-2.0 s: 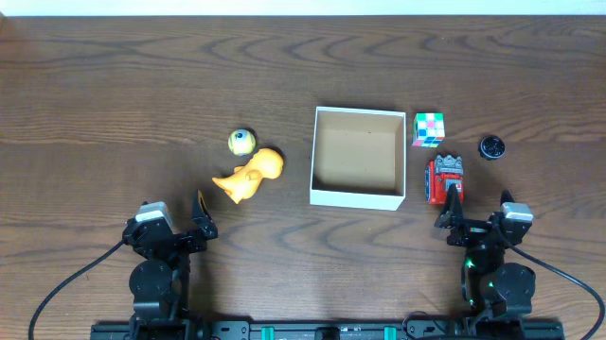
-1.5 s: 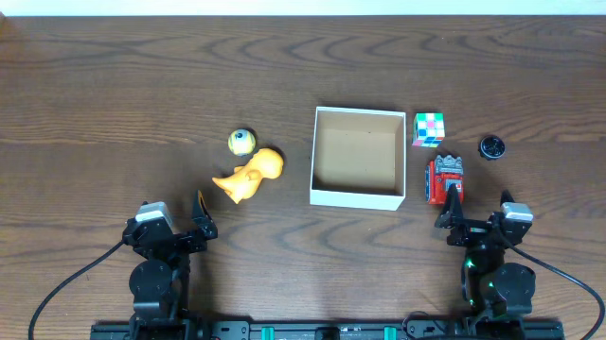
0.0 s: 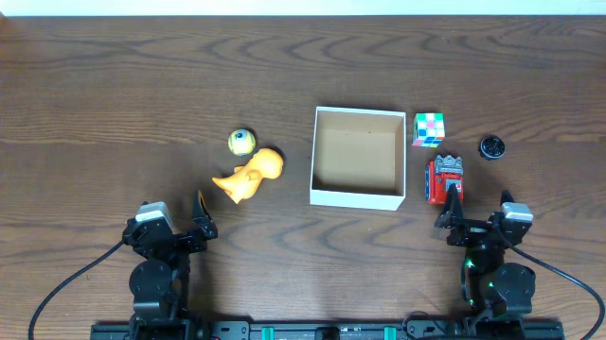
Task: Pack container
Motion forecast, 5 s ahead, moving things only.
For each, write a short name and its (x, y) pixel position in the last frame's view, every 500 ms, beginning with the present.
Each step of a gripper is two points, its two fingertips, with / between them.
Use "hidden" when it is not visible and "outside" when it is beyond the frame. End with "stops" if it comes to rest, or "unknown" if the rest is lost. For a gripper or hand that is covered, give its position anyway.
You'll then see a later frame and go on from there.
robot's right gripper: (453, 186)/(502, 192) (453, 186)/(502, 192) (453, 186)/(502, 192) (453, 186)/(502, 192) (454, 184)/(502, 191) (459, 161)/(513, 164) (450, 128)/(504, 129) (437, 153)/(487, 150) (430, 174)/(473, 170) (430, 182)/(461, 178) (434, 180)/(458, 177)

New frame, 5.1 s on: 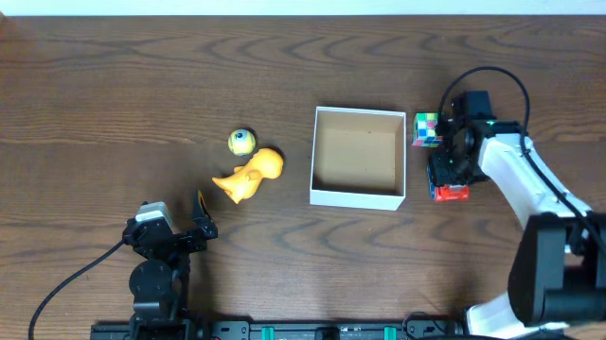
red toy fire truck: (448, 177) (449, 150) (404, 139) (377, 145) (377, 156) (379, 163) (380, 167) (380, 168) (379, 168) (375, 168) (371, 167)
robot's right gripper: (436, 176)/(460, 173) (443, 147)/(471, 145) (391, 137)/(419, 136) (361, 145)/(387, 146) (365, 157)/(390, 157) (367, 159)/(392, 159) (365, 168)/(391, 167) (366, 169)/(391, 169) (363, 169)/(394, 169) (360, 167)/(396, 167) (360, 163)/(391, 162)

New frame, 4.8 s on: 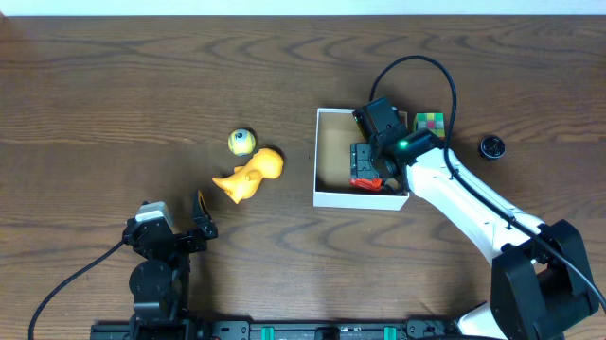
red toy fire truck: (369, 167) (373, 167) (376, 169) (379, 170) (383, 172) stops
robot's right gripper: (358, 160)/(390, 160) (365, 168)/(390, 166) (376, 172)/(397, 170) (378, 172)/(401, 170) (383, 173)/(397, 172) (385, 175)/(397, 174) (385, 179)/(401, 178) (372, 154)/(398, 152) (419, 105)/(462, 105) (444, 88)/(491, 88) (421, 117)/(460, 116)

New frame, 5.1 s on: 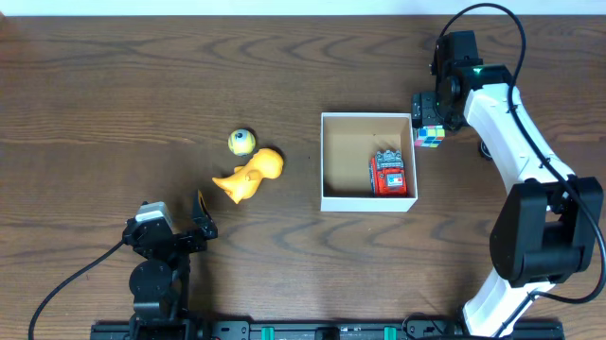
robot's right gripper: (420, 117)/(460, 116) (414, 119)/(453, 116) (418, 117)/(457, 114) (411, 125)/(449, 120) (412, 128)/(443, 123) (415, 126)/(440, 123) (425, 112)/(449, 108) (428, 102)/(456, 97) (367, 132)/(391, 114) (360, 140)/(371, 114) (360, 138)/(367, 112)

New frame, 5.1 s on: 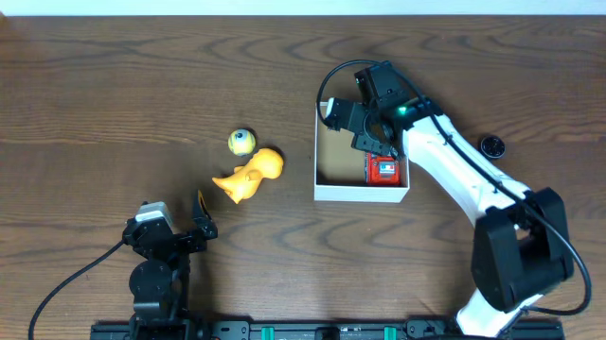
robot's right gripper: (363, 139)/(371, 114) (368, 141)/(376, 116) (367, 152)/(379, 111) (355, 146)/(372, 121) (344, 143)/(371, 130) (353, 143)/(384, 139) (359, 153)/(386, 153) (357, 163)/(384, 163) (358, 144)/(391, 142) (350, 136)/(381, 133) (343, 145)/(366, 142)

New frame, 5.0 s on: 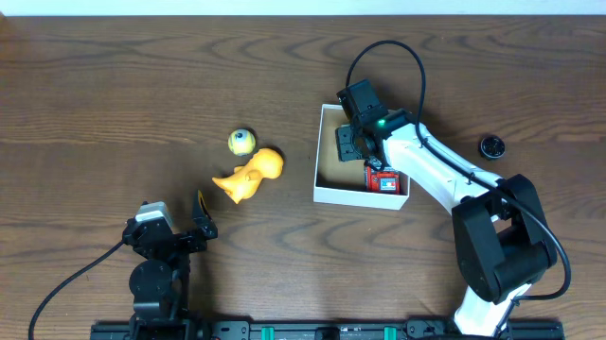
robot's right gripper: (343, 145)/(366, 142) (355, 146)/(378, 143) (367, 145)/(393, 143) (367, 145)/(409, 145) (362, 142)/(407, 139) (363, 142)/(409, 136) (430, 130)/(479, 137) (493, 123)/(541, 142) (478, 137)/(521, 153) (470, 143)/(511, 160) (480, 145)/(507, 157)

